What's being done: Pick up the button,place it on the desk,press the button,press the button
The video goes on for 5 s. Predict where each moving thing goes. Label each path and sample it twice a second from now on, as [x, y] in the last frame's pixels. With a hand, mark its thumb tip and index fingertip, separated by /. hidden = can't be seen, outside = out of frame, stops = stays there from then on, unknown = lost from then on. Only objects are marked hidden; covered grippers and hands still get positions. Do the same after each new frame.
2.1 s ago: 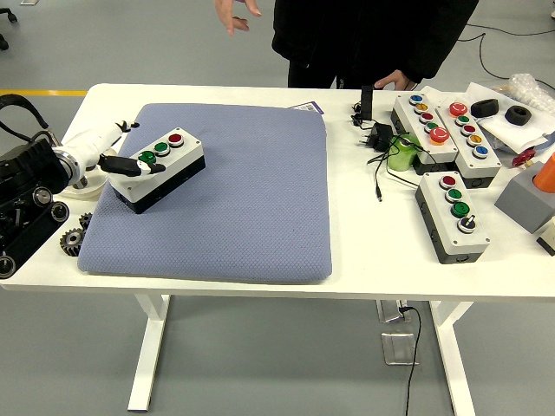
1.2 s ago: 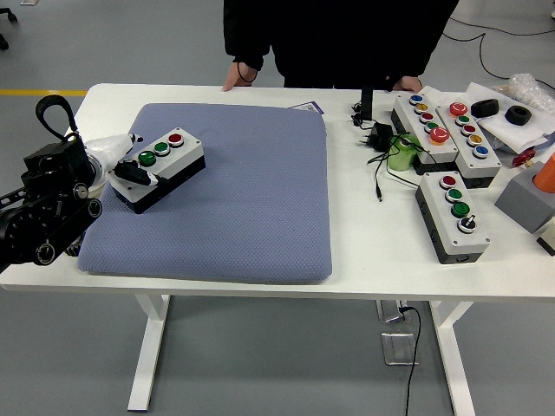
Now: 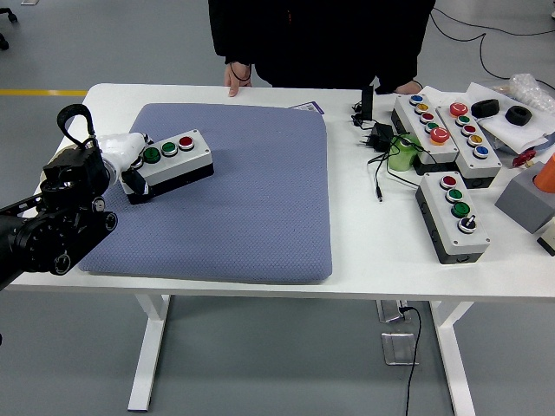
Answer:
grey and black button box: [166, 166] [180, 158] [206, 181] [219, 199] [215, 205] [211, 206] stops
white and black robot hand: [144, 194]/[154, 144] [156, 185]/[172, 132] [176, 204]/[203, 154] [188, 218]/[219, 171] [183, 222]/[218, 177] [203, 224]/[217, 170] [212, 173]/[215, 98] [204, 164]/[222, 124] [211, 185]/[234, 164] [218, 197]/[238, 180] [224, 205]/[240, 187]
human hand on the left: [248, 86]/[230, 96] [252, 86]/[230, 96] [258, 86]/[230, 96] [253, 86]/[230, 96] [340, 81]/[330, 78] [435, 89]/[424, 90] [509, 78]/[497, 82] outside outside [503, 33]/[491, 32] [424, 10]/[414, 8]
human hand on the right: [395, 90]/[407, 94] [395, 90]/[407, 94] [395, 90]/[407, 94] [396, 84]/[408, 92] [447, 39]/[456, 49] outside outside outside outside outside outside

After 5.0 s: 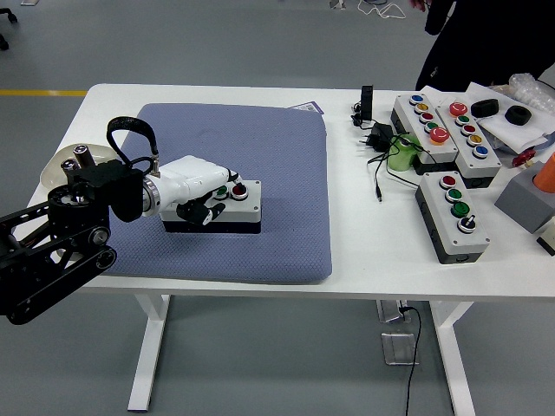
grey and black button box: [211, 206] [209, 208] [209, 206] [209, 206] [210, 207] [212, 209] [209, 206] [209, 206] [209, 207] [208, 215] [208, 218]
white and black robot hand: [224, 205]/[240, 187] [221, 210]/[238, 192] [214, 202]/[233, 183] [200, 197]/[222, 181] [200, 202]/[218, 189] [203, 208]/[220, 192] [210, 151]/[229, 133] [128, 61]/[102, 40] [68, 57]/[91, 74] [65, 63]/[88, 79] [66, 62]/[87, 77]
human hand on the left: [424, 10]/[414, 8] [358, 16]/[349, 19] [310, 16]/[297, 19] [297, 24]/[283, 27] [278, 38]/[268, 40] [242, 62]/[238, 62] [219, 84]/[206, 87] [229, 86]/[210, 94] [231, 86]/[209, 95] [231, 89]/[208, 99] [231, 92]/[208, 102]
human hand on the right: outside [439, 79]/[454, 88] [416, 54]/[427, 60] [406, 67]/[419, 70] [394, 88]/[409, 90] [383, 89]/[396, 91] [356, 86]/[371, 92] [349, 88]/[380, 94] [356, 93]/[385, 100] [357, 96]/[388, 104] [358, 98]/[389, 107]

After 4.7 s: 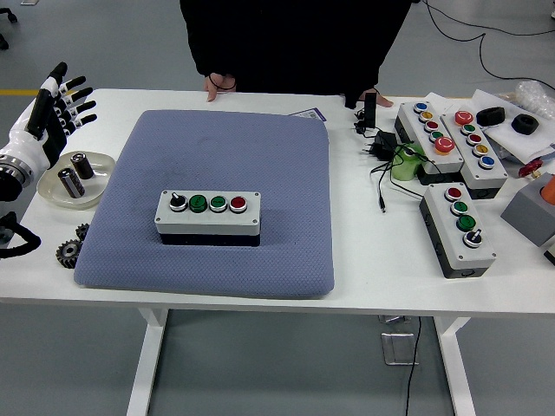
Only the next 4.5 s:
grey and black button box: [208, 218] [208, 218] [208, 218] [194, 192] [176, 174] [169, 174] [169, 172] [163, 177] stops
white and black robot hand: [64, 63]/[85, 79] [67, 62]/[88, 76] [56, 59]/[77, 75] [59, 58]/[79, 75] [62, 58]/[82, 75] [66, 58]/[84, 75] [69, 60]/[85, 77] [71, 48]/[94, 63] [123, 62]/[153, 85] [57, 34]/[77, 49]
human hand on the left: [231, 91]/[208, 101] [231, 92]/[208, 102] [241, 92]/[221, 98] [222, 84]/[201, 90] [195, 73]/[175, 78] [183, 67]/[163, 72] [185, 63]/[166, 68] [203, 41]/[185, 43] [237, 44]/[219, 43] [214, 59]/[197, 60]
human hand on the right: [358, 98]/[389, 107] [358, 99]/[389, 107] [330, 49]/[341, 67] [257, 92]/[271, 115] [189, 134]/[208, 161] [178, 134]/[200, 160] [181, 131]/[202, 159] [178, 135]/[196, 165] [229, 103]/[256, 137] [187, 137]/[199, 168]

